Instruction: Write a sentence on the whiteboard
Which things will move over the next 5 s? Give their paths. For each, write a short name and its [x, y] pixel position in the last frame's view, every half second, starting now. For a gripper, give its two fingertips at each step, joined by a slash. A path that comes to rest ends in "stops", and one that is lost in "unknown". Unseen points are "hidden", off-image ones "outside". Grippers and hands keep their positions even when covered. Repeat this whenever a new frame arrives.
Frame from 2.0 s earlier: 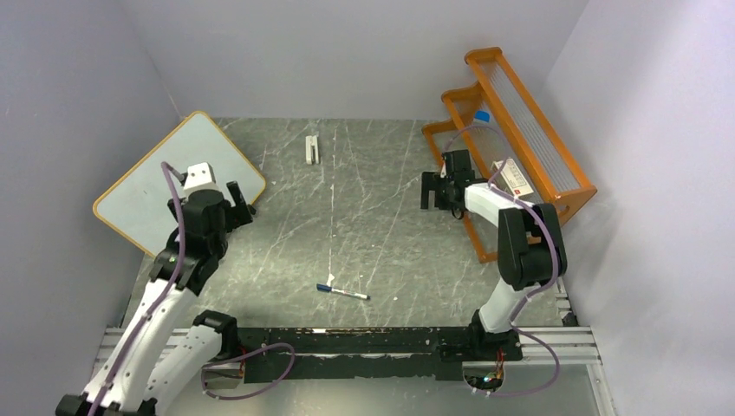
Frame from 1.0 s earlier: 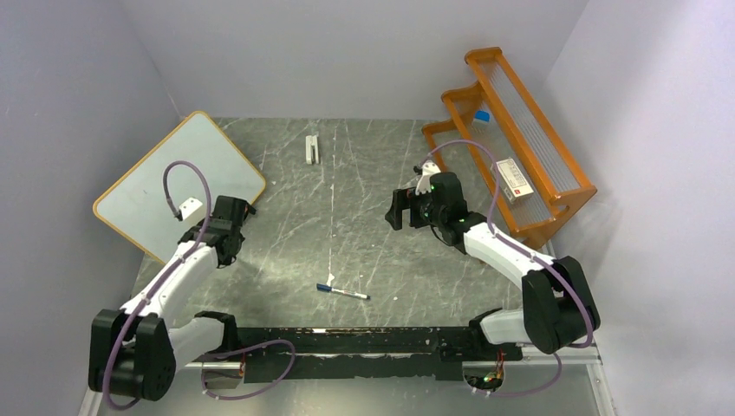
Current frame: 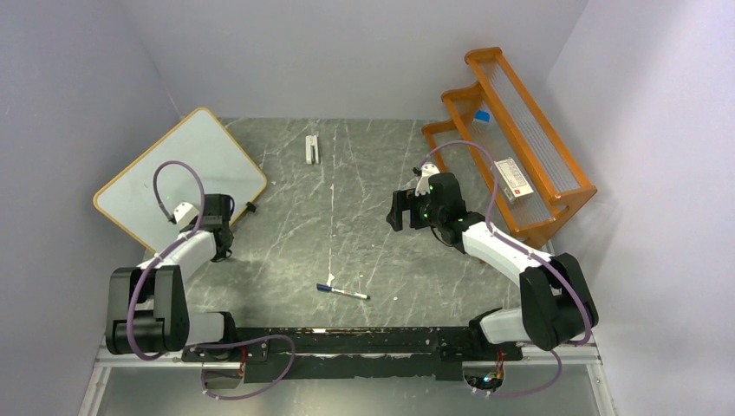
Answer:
yellow-framed whiteboard: [180, 186] [222, 185] [279, 190] [327, 195] [343, 199] stops
robot's left gripper: [214, 252]/[216, 250] [238, 253]/[241, 251] [282, 255]/[285, 254] [322, 257]/[324, 256] [334, 262]/[339, 261] [331, 264]/[351, 256] [312, 251]/[343, 247] [272, 234]/[306, 232] [251, 228]/[286, 226] [249, 226]/[284, 227] [258, 228]/[291, 230]
robot's right gripper: [387, 218]/[413, 212] [388, 218]/[415, 212] [390, 217]/[418, 211] [399, 210]/[429, 206] [404, 210]/[435, 206] [402, 210]/[432, 206] [380, 235]/[404, 223] [354, 294]/[373, 272] [351, 298]/[359, 287] [347, 294]/[349, 291] [348, 287]/[348, 287]

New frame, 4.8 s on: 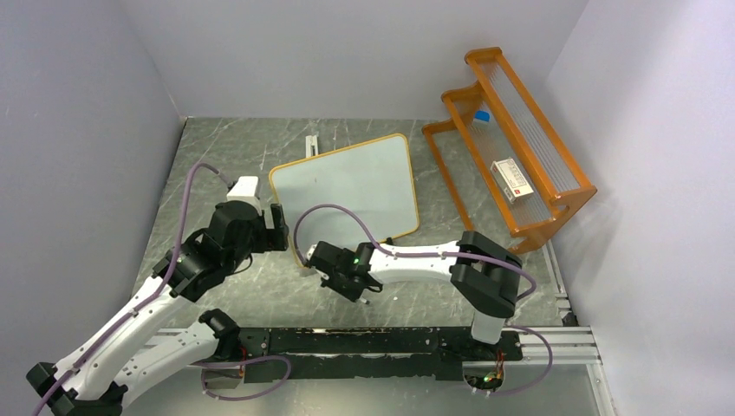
white marker pen: [346, 292] [338, 270] [341, 262] [343, 257] [342, 256] [340, 246] [338, 229] stops
blue marker cap: [326, 283] [320, 260] [325, 249] [327, 243] [324, 242] [320, 234] [316, 222] stops
robot's left gripper: [252, 227]/[287, 227] [273, 234]/[302, 237] [307, 235]/[327, 240] [326, 236]/[332, 238] [328, 235]/[330, 235] [319, 225]/[320, 224] [318, 212]/[318, 211] stops
robot's right gripper: [350, 292]/[350, 292] [344, 275]/[344, 275] [340, 260]/[340, 260] [341, 258]/[341, 258] [341, 260]/[341, 259] [347, 243]/[359, 230] [347, 232]/[355, 224] [341, 225]/[346, 220] [338, 223]/[340, 220] stops

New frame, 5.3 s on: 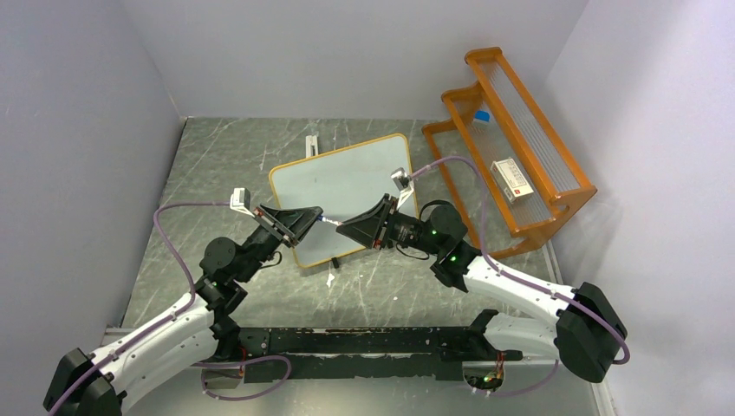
white marker pen: [339, 224] [339, 224] [339, 225] [352, 223] [377, 214] [405, 204] [425, 198] [430, 197] [426, 195] [420, 193] [403, 200]
blue marker cap: [317, 217] [317, 217] [315, 218] [311, 209] [327, 230] hidden hidden hidden [353, 301] stops
robot's left gripper: [319, 207]/[319, 206] [319, 207]/[318, 206] [319, 211]/[319, 210] [306, 197]/[306, 195] [328, 219]/[331, 219] [355, 271]/[358, 273] [355, 291]/[358, 294] [350, 294]/[360, 303] [353, 255]/[383, 277] [312, 189]/[346, 200] [255, 171]/[286, 171]
robot's right gripper: [337, 227]/[339, 224] [338, 225]/[339, 224] [341, 229]/[342, 228] [353, 234]/[354, 232] [381, 216]/[383, 214] [410, 206]/[413, 205] [429, 201]/[432, 200] [431, 200]/[434, 199] [428, 202]/[431, 201] [421, 197]/[424, 196] [402, 204]/[404, 202]

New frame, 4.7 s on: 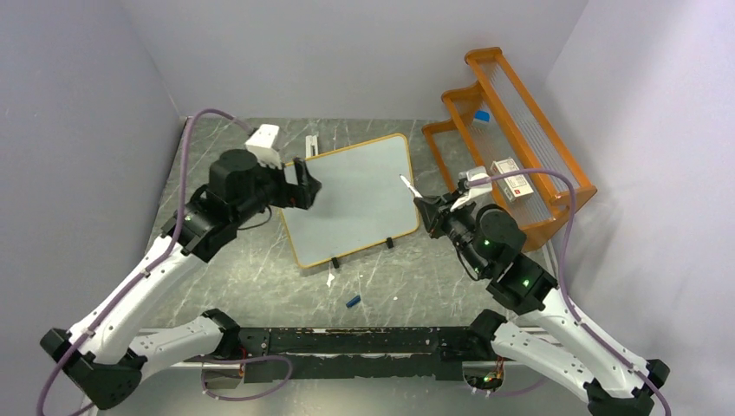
white marker pen: [416, 193] [392, 207] [383, 210] [370, 213] [354, 217] [334, 222] [318, 219] [307, 215] [305, 211] stops
robot's left gripper: [285, 176]/[319, 183] [246, 174]/[269, 171] [270, 170]/[279, 172] [277, 171]/[280, 174] [283, 176]/[284, 176] [292, 182]/[292, 183] stops
robot's right gripper: [416, 197]/[419, 196] [392, 209]/[394, 208] [383, 213]/[386, 211] [369, 219]/[371, 217] [356, 218]/[358, 215] [336, 221]/[339, 219] [316, 221]/[319, 219] [308, 217]/[311, 215] [306, 210]/[309, 208] stops

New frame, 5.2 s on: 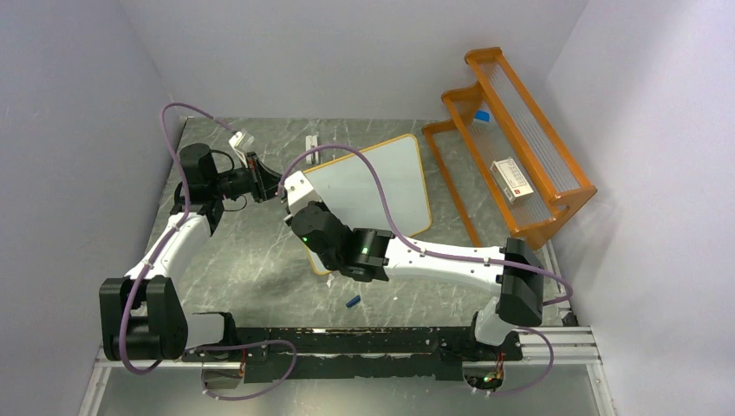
white marker pen: [303, 207] [305, 209] [309, 212] [315, 208] [319, 202] [318, 200] [317, 199] [316, 199] [316, 203] stops
robot's right gripper: [304, 209]/[307, 206] [308, 213]/[311, 211] [316, 218]/[319, 216] [319, 214]/[322, 212] [323, 207]/[326, 205] [320, 203]/[323, 202] [318, 201]/[321, 200] [319, 207]/[322, 205] [318, 215]/[322, 213] stops

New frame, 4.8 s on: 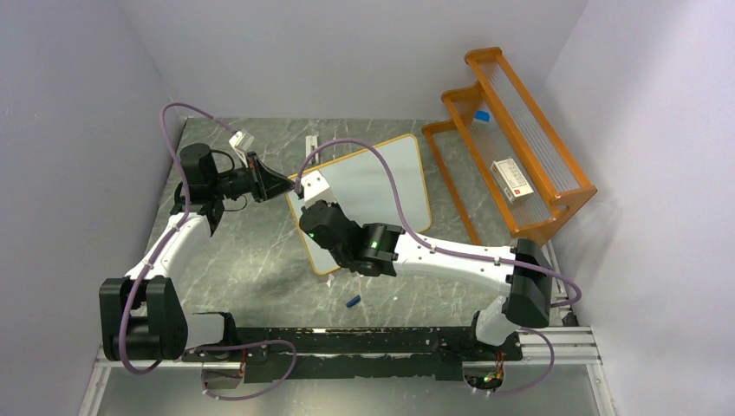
white marker pen: [315, 207] [316, 209] [317, 214] [324, 216] [329, 206] [325, 204] stops
robot's right gripper: [319, 217]/[322, 216] [321, 221]/[325, 219] [324, 228]/[327, 227] [330, 230]/[333, 228] [331, 215]/[334, 214] [329, 215]/[332, 213] [325, 215]/[328, 213] [324, 218]/[327, 216] [327, 223]/[330, 221] [333, 225]/[336, 223] [336, 220]/[339, 218]

